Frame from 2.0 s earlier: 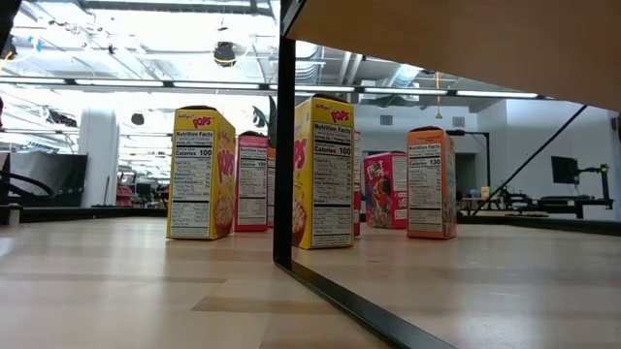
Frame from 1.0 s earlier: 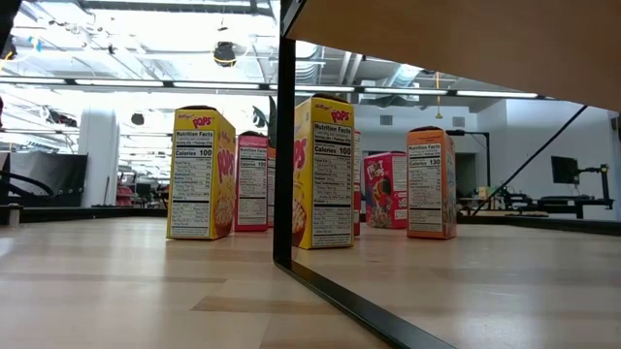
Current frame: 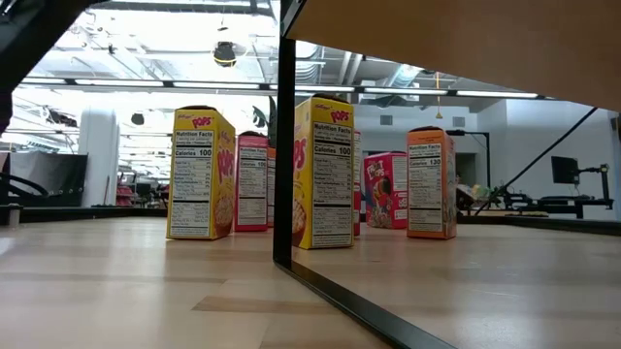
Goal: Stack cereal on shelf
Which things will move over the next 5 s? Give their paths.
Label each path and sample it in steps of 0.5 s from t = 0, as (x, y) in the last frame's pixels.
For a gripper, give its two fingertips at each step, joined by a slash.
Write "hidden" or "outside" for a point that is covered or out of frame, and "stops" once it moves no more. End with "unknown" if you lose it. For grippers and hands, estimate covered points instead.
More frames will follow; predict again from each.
orange Mini-Wheats cereal box: (431, 183) (431, 183) (431, 183) (431, 183) (431, 183) (431, 179) (445, 116) hidden hidden hidden hidden
robot's left gripper: (415, 62)/(451, 37) (413, 115)/(448, 107) (411, 122)/(448, 119) (414, 121)/(455, 121) (416, 137)/(457, 134) (423, 142)/(446, 140) (425, 89)/(443, 82) outside outside outside outside

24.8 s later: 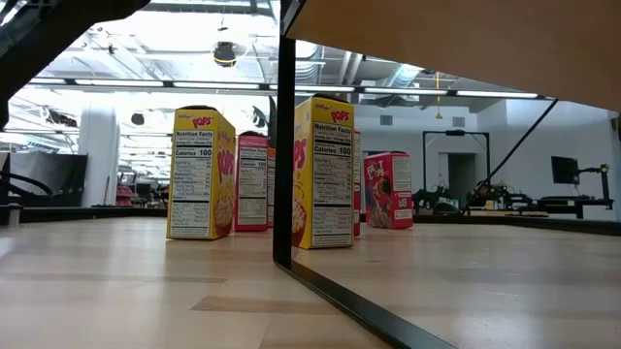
robot's right gripper: outside outside outside outside outside outside outside outside outside (273, 79)/(288, 90) outside

